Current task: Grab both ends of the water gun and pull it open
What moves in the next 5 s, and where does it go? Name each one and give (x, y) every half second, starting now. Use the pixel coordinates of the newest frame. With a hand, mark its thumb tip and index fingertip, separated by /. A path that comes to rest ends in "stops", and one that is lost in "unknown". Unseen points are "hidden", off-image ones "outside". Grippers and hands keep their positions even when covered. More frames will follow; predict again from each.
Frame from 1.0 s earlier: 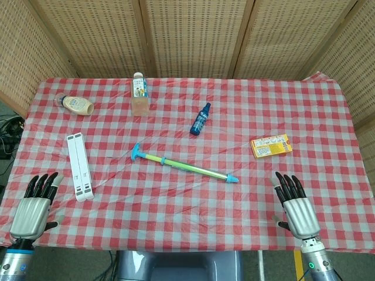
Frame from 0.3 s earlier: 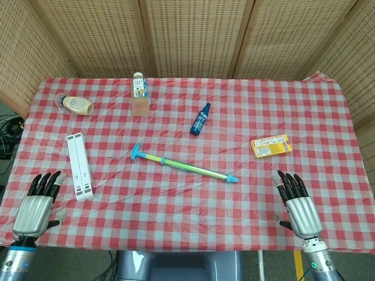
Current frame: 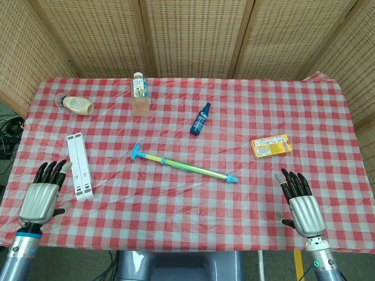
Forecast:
green and blue tube water gun: (184, 166) (184, 166) (184, 166) (184, 166) (184, 166) (184, 167) (185, 168) (183, 157) (172, 152) (168, 153) (171, 156)
left robot hand: (70, 204)/(71, 163) (94, 169)/(98, 150) (125, 157)/(129, 142) (137, 159)/(141, 145) (142, 160)/(146, 149) (142, 162)/(145, 152) (141, 160)/(145, 149) (134, 154)/(138, 142) (120, 153)/(123, 140) (117, 155)/(119, 142) (118, 157)/(121, 145)
right robot hand: (277, 214)/(276, 175) (278, 211)/(279, 172) (281, 208)/(284, 169) (283, 207)/(286, 167) (283, 206)/(287, 167) (284, 206)/(288, 166) (281, 205)/(285, 166) (272, 201)/(275, 161) (256, 187)/(254, 150) (245, 180)/(243, 150) (238, 183)/(233, 157)

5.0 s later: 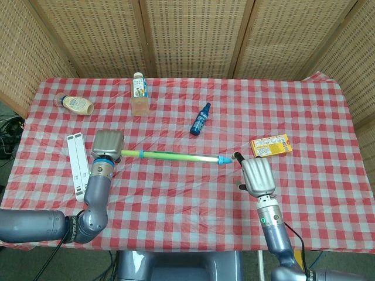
green and blue tube water gun: (171, 156) (173, 158) (176, 159) (178, 161) (179, 163) (177, 162) (178, 158) (182, 154) (185, 154) (184, 151) (179, 145)
left robot hand: (118, 157)/(121, 145) (121, 159)/(124, 146) (125, 160)/(128, 148) (126, 162)/(130, 149) (126, 164)/(130, 150) (116, 163)/(119, 150) (103, 161)/(105, 148) (99, 159)/(100, 146) (100, 161)/(102, 148) (102, 167)/(104, 143) (105, 173)/(106, 134)
right robot hand: (238, 183)/(233, 157) (232, 180)/(228, 154) (226, 178)/(224, 153) (225, 176)/(224, 157) (226, 176)/(226, 160) (237, 173)/(237, 159) (252, 167)/(253, 152) (264, 162)/(266, 147) (269, 163)/(271, 144) (272, 169)/(273, 139) (274, 174)/(277, 132)

